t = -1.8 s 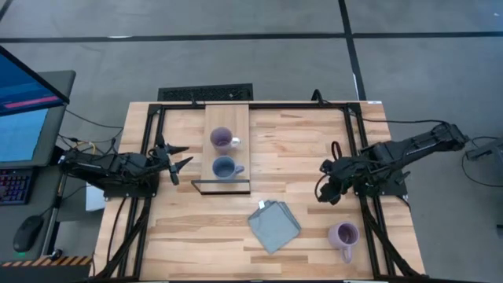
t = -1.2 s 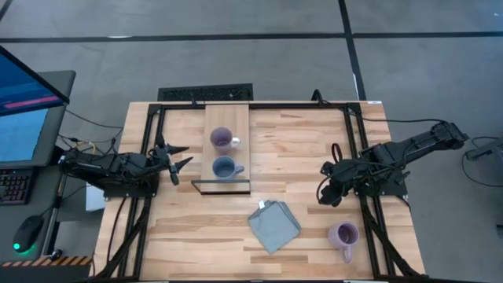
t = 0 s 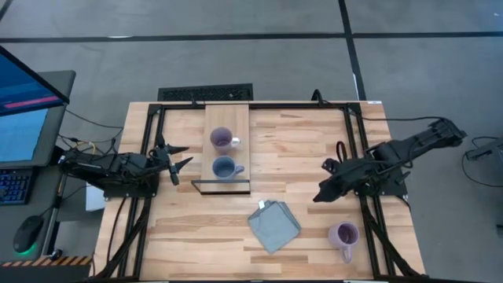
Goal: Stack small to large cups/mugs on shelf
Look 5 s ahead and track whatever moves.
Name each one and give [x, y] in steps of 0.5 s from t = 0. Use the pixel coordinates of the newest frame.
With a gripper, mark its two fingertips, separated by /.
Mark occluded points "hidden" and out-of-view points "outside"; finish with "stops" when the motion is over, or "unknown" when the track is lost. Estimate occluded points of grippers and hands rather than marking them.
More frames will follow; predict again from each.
robot's right gripper: [314, 201]/[320, 198] [324, 219]/[333, 215] [335, 246]/[348, 243] [340, 261]/[353, 257] [342, 266]/[355, 260] [340, 273]/[353, 267] [336, 273]/[348, 266] [336, 270]/[349, 265] [345, 260]/[357, 257] [344, 258]/[354, 256] [344, 254]/[353, 252]

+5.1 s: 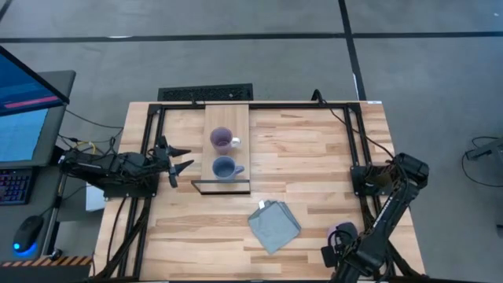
lavender ribbed mug: [343, 238] [342, 238] [341, 236] [337, 230] [326, 208] [302, 179] [290, 145] [286, 122] [268, 117] [249, 112] [240, 110]
robot's right gripper: [344, 253]/[353, 252] [344, 255]/[352, 253] [348, 252]/[351, 251] [345, 244]/[348, 243] [333, 222]/[337, 221] [311, 193]/[314, 191] [299, 157]/[302, 156] [294, 132]/[297, 131] [269, 109]/[271, 107] [260, 111]/[262, 108] [258, 109]/[260, 106]

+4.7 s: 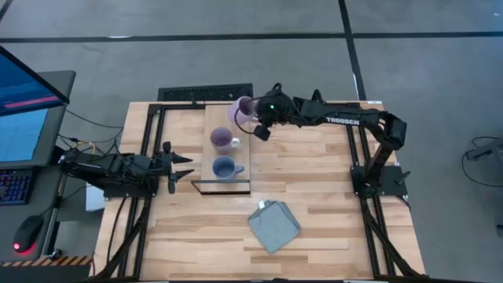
lavender ribbed mug: [243, 111] [238, 109] [235, 110] [233, 115] [234, 117] [236, 118] [235, 118] [233, 117] [232, 116] [228, 116] [226, 117]
robot's right gripper: [256, 114]/[258, 112] [255, 108]/[256, 105] [247, 114]/[248, 111] [244, 116]/[245, 113] [245, 117]/[245, 114] [248, 119]/[249, 116] [246, 120]/[247, 117] [247, 119]/[247, 116] [245, 115]/[245, 112] [239, 117]/[240, 114] [239, 116]/[239, 113]

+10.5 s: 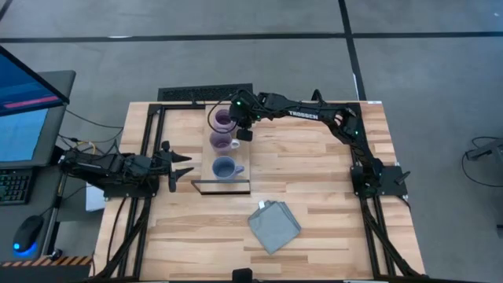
robot's right gripper: [237, 122]/[237, 118] [237, 122]/[237, 118] [237, 121]/[237, 117] [237, 120]/[237, 116] [236, 121]/[237, 115] [236, 120]/[236, 115] [236, 120]/[237, 114] [237, 122]/[238, 114] [243, 126]/[244, 114] [259, 128]/[259, 117] [266, 119]/[269, 108]

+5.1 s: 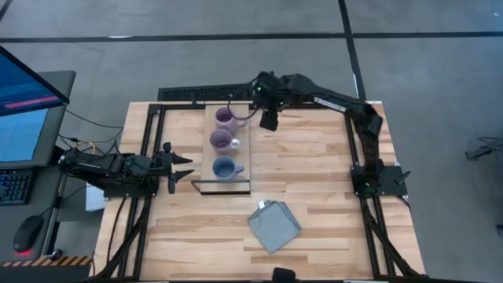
robot's left gripper: [193, 162]/[194, 170] [193, 160]/[195, 169] [192, 154]/[194, 163] [187, 144]/[191, 152] [182, 135]/[187, 143] [174, 126]/[181, 132] [166, 116]/[174, 121] [163, 109]/[171, 114] [168, 111]/[176, 115] [172, 115]/[179, 119] [174, 115]/[181, 120]
robot's right gripper: [266, 116]/[269, 105] [278, 109]/[283, 98] [294, 115]/[301, 104] [313, 106]/[323, 98] [324, 106]/[335, 100] [332, 108]/[343, 102] [337, 110]/[347, 105] [339, 111]/[350, 106] [338, 113]/[348, 109] stops

